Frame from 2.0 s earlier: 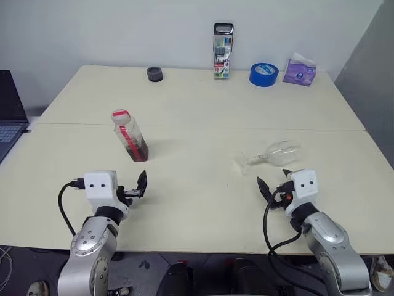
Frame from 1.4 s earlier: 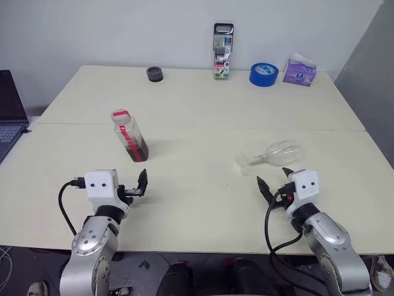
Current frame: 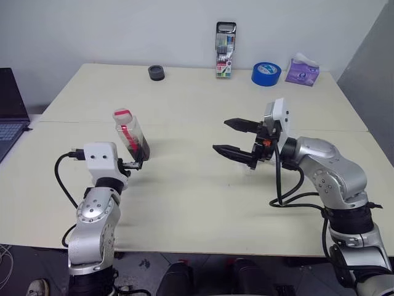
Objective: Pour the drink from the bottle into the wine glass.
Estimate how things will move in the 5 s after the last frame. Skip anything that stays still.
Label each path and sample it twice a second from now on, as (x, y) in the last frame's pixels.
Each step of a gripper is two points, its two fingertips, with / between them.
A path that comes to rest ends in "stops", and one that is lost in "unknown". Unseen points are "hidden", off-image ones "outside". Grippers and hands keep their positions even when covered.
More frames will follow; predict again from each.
clear bottle with dark drink: (131, 137) (131, 137) (132, 137) (134, 136) (131, 137) (134, 135) (161, 136) (188, 150) (192, 153) (196, 155) (199, 167)
bottle cap with red stripe: (121, 117) (121, 117) (122, 116) (125, 116) (122, 116) (126, 114) (156, 114) (186, 126) (190, 130) (194, 133) (200, 146)
left gripper: (110, 147)/(142, 145) (112, 132)/(143, 131) (119, 124)/(148, 122) (122, 123)/(143, 122) (118, 124)/(139, 122) (123, 121)/(144, 120) (155, 121)/(174, 125) (190, 133)/(205, 144) (195, 136)/(209, 147) (200, 139)/(213, 150) (209, 152)/(219, 167)
right gripper: (212, 146)/(223, 122) (213, 145)/(225, 122) (214, 144)/(227, 122) (214, 145)/(227, 122) (213, 145)/(226, 122) (211, 143)/(225, 120) (202, 135)/(217, 113) (188, 132)/(203, 111) (186, 133)/(198, 115) (185, 135)/(194, 119) (190, 155)/(187, 135)

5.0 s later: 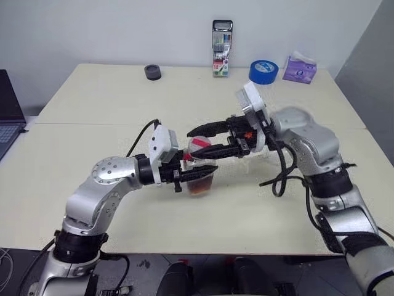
clear bottle with dark drink: (199, 167) (199, 165) (202, 164) (202, 164) (202, 163) (209, 174) (207, 168) (205, 162) (205, 161) (205, 160) (206, 165)
bottle cap with red stripe: (200, 146) (198, 144) (202, 142) (202, 142) (201, 142) (209, 154) (207, 148) (205, 142) (205, 140) (205, 139) (208, 145)
left gripper: (209, 152)/(219, 167) (208, 149)/(218, 163) (208, 149)/(220, 162) (208, 149)/(220, 162) (208, 148)/(220, 161) (220, 160)/(228, 178) (217, 155)/(227, 170) (215, 149)/(224, 163) (214, 147)/(223, 162) (214, 147)/(223, 161) (217, 152)/(226, 167)
right gripper: (190, 155)/(187, 135) (226, 163)/(223, 134) (190, 143)/(206, 116) (192, 146)/(203, 125) (193, 144)/(199, 128) (211, 138)/(209, 125) (227, 138)/(235, 113) (215, 152)/(225, 121) (193, 152)/(205, 120) (193, 144)/(199, 126) (200, 155)/(198, 134)

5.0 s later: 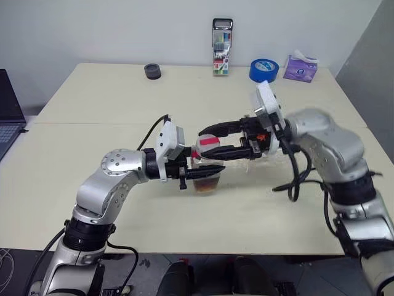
clear bottle with dark drink: (206, 165) (206, 166) (206, 162) (206, 160) (206, 161) (208, 161) (209, 159) stops
bottle cap with red stripe: (208, 145) (207, 146) (206, 141) (206, 139) (208, 142) (210, 141) (211, 138) stops
left gripper: (217, 152)/(226, 167) (217, 153)/(225, 169) (215, 148)/(224, 163) (215, 147)/(224, 162) (216, 149)/(225, 163) (218, 149)/(227, 163) (219, 147)/(228, 162) stops
right gripper: (200, 155)/(198, 134) (223, 162)/(220, 132) (201, 153)/(209, 121) (196, 144)/(201, 126) (204, 150)/(205, 129) (225, 163)/(222, 132) (199, 156)/(208, 122) (199, 150)/(209, 118) (209, 157)/(216, 124) (202, 148)/(211, 116) (206, 144)/(214, 113)

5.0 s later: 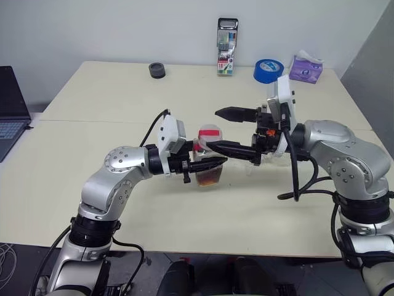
clear bottle with dark drink: (209, 157) (209, 157) (209, 157) (210, 156) (211, 157) (213, 159) (213, 159) (199, 149) (168, 135) (126, 115) (118, 124)
bottle cap with red stripe: (210, 136) (210, 136) (210, 136) (236, 104) (294, 115) (331, 150) (325, 160) (324, 162) (324, 162) (324, 162) hidden
clear wine glass: (272, 155) (272, 155) (272, 155) (272, 155) (272, 155) (272, 155) (272, 155) (266, 143) (262, 134) (262, 128) (259, 127)
left gripper: (218, 144)/(228, 158) (218, 144)/(228, 158) (218, 144)/(228, 158) (219, 144)/(229, 158) (221, 145)/(231, 159) (223, 146)/(233, 160) (222, 147)/(232, 161) (205, 135)/(218, 147) (166, 121)/(184, 128) (113, 101)/(135, 101) (106, 111)/(128, 110)
right gripper: (206, 144)/(214, 113) (193, 146)/(202, 116) (194, 136)/(199, 120) (222, 105)/(229, 93) (284, 114)/(297, 106) (322, 149)/(340, 146) (312, 158)/(339, 156) (318, 125)/(349, 122) (275, 116)/(298, 102) (219, 134)/(228, 105) (213, 137)/(222, 108)

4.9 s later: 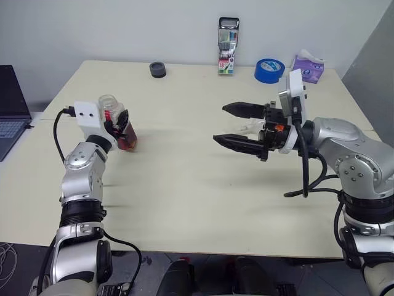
clear bottle with dark drink: (119, 123) (116, 129) (116, 129) (116, 129) (116, 129) (113, 130) (110, 133) (106, 135) (103, 137) (100, 138) (111, 133)
bottle cap with red stripe: hidden hidden hidden hidden (324, 162) (324, 162) (321, 160) (317, 159) (315, 158) (315, 158) (324, 162)
clear wine glass: (260, 127) (258, 127) (257, 127) (257, 127) (257, 127) (253, 127) (249, 127) (245, 127) (242, 127) (222, 108) (216, 116)
left gripper: (106, 110)/(127, 109) (106, 115)/(129, 115) (101, 126)/(131, 126) (101, 144)/(133, 146) (145, 153)/(170, 171) (161, 155)/(183, 177) (163, 153)/(184, 175) (163, 152)/(184, 174) (163, 150)/(184, 172) (153, 162)/(176, 181) (145, 178)/(172, 192)
right gripper: (213, 137)/(222, 108) (211, 136)/(221, 107) (210, 135)/(221, 106) (214, 141)/(225, 113) (229, 154)/(245, 140) (238, 141)/(244, 136) (235, 134)/(240, 131) (230, 130)/(239, 128) (227, 127)/(237, 124) (214, 123)/(219, 121) (211, 130)/(216, 128)

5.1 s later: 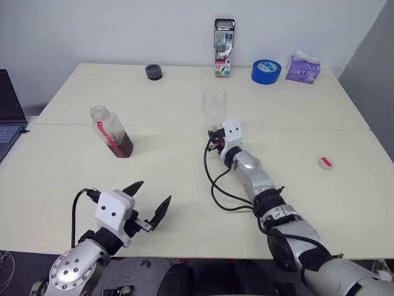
clear wine glass: (215, 117) (219, 126) (194, 119) (196, 122) stops
left gripper: (144, 181)/(172, 195) (145, 178)/(172, 193) (137, 177)/(166, 191) (135, 175)/(164, 188) (137, 170)/(167, 184) (124, 168)/(154, 180) (91, 157)/(124, 160) (83, 145)/(116, 150) (88, 137)/(119, 143) (96, 131)/(126, 137) (103, 128)/(126, 131)
right gripper: (210, 131)/(216, 129) (214, 139)/(220, 137) (192, 132)/(198, 129) (193, 135)/(199, 133) (184, 141)/(207, 129) (206, 155)/(222, 139) (222, 181)/(227, 150) (214, 178)/(218, 146) (213, 174)/(218, 142) (212, 172)/(219, 141) (214, 167)/(221, 137)

